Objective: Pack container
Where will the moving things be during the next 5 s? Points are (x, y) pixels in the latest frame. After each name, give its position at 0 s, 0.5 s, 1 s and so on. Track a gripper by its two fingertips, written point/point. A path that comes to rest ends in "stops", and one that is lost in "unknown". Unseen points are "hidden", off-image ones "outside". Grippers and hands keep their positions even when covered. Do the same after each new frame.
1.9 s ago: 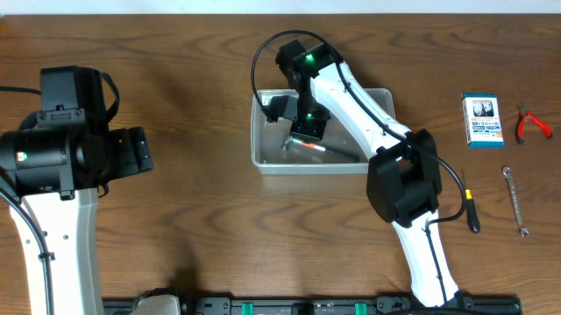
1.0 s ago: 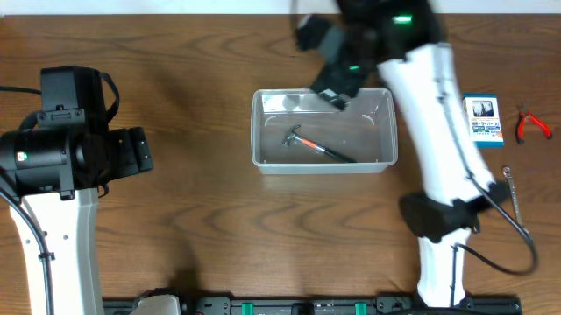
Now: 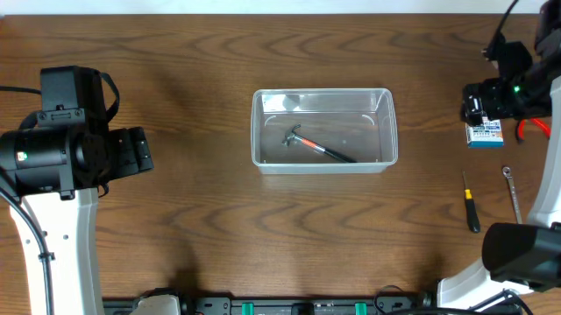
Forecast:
robot's right gripper: (462, 116)/(513, 110) (466, 112)/(514, 99) (476, 110)/(522, 104) (467, 114)/(510, 115) (467, 125)/(507, 127) (477, 123)/(519, 123) (476, 117)/(518, 116) (470, 115)/(511, 113) (467, 117)/(507, 115) stops

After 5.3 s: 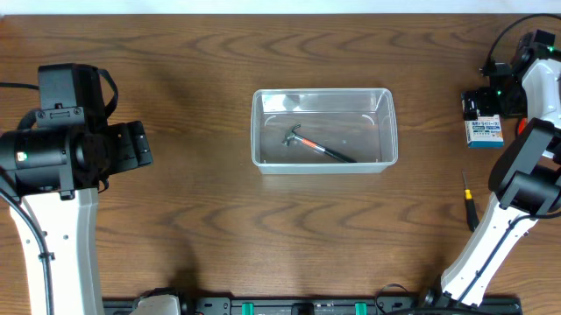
blue and white box: (482, 120) (482, 120) (482, 120) (482, 120) (482, 120) (482, 120) (485, 117) (488, 85) (434, 90) (365, 105) (332, 128)
robot's right gripper: (467, 117)/(506, 115) (467, 120)/(507, 119) (463, 122)/(501, 122) (462, 123)/(500, 122) (464, 123)/(498, 123) (468, 123)/(495, 123) (469, 122)/(497, 122) (473, 89)/(506, 86) (420, 59)/(452, 45) (346, 84)/(367, 55) (326, 105)/(339, 74)

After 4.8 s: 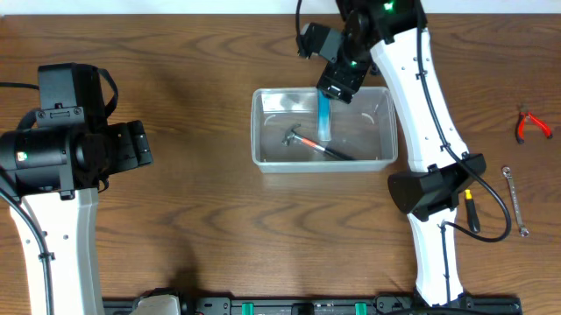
blue and white box: (324, 115) (345, 148) (348, 144) (348, 144) (348, 144) (348, 144) (348, 144) (348, 144) (345, 143) stops
robot's right gripper: (327, 97)/(342, 65) (324, 110)/(337, 79) (323, 101)/(345, 65) (366, 69)/(409, 36) (363, 76)/(409, 53) (351, 123)/(391, 105) (354, 129)/(396, 112) (337, 139)/(377, 126) (334, 152)/(373, 141) (327, 146)/(365, 135) (306, 138)/(342, 127)

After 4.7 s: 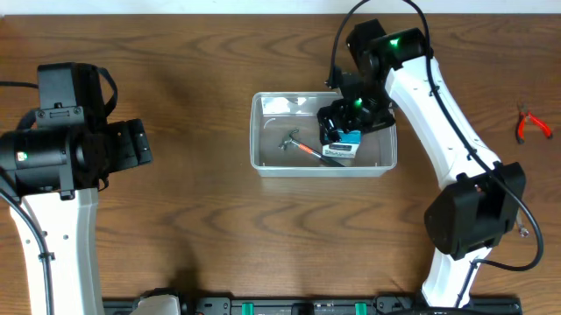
blue and white box: (342, 143) (341, 143) (340, 145) (340, 154) stops
robot's right gripper: (321, 142)/(358, 132) (299, 132)/(334, 121) (299, 137)/(334, 129) (300, 132)/(335, 122) (309, 136)/(345, 123) (413, 106)/(463, 104) (520, 103)/outside (500, 112)/(545, 122) (499, 113)/(543, 117) (494, 117)/(536, 121) (501, 119)/(542, 127)

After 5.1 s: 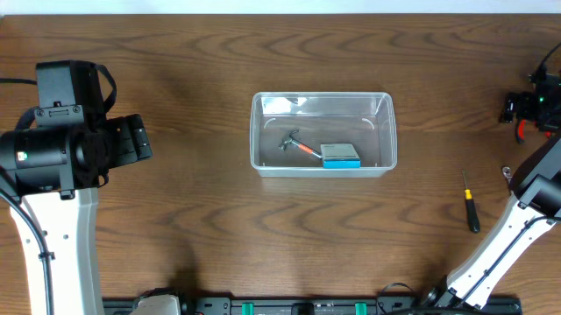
red-handled pliers: (531, 124) (531, 124) (531, 124) (531, 124) (531, 124) (531, 124) (530, 124) (534, 117) (518, 91) (462, 54) (373, 44)
robot's right gripper: (503, 119)/(543, 128) (499, 121)/(539, 130) (498, 121)/(537, 131) (500, 123)/(539, 134) (503, 121)/(538, 132) (510, 122)/(531, 130) (516, 125)/(525, 128) (522, 124)/(525, 125) (523, 94)/(526, 95) (460, 52)/(462, 52) (354, 51)/(357, 49)

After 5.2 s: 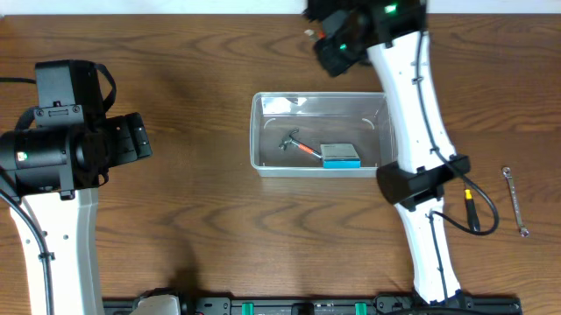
red-handled pliers: (330, 46) (295, 98) (289, 121) (282, 144) (280, 149) stops
robot's right gripper: (321, 63)/(324, 62) (296, 109)/(297, 108) (284, 135)/(286, 133) (283, 138)/(289, 130) (285, 126)/(318, 100) (327, 103)/(377, 78) (430, 158)/(488, 158) (439, 174)/(493, 177) (430, 188)/(478, 184) (439, 195)/(485, 194) (452, 191)/(497, 185)

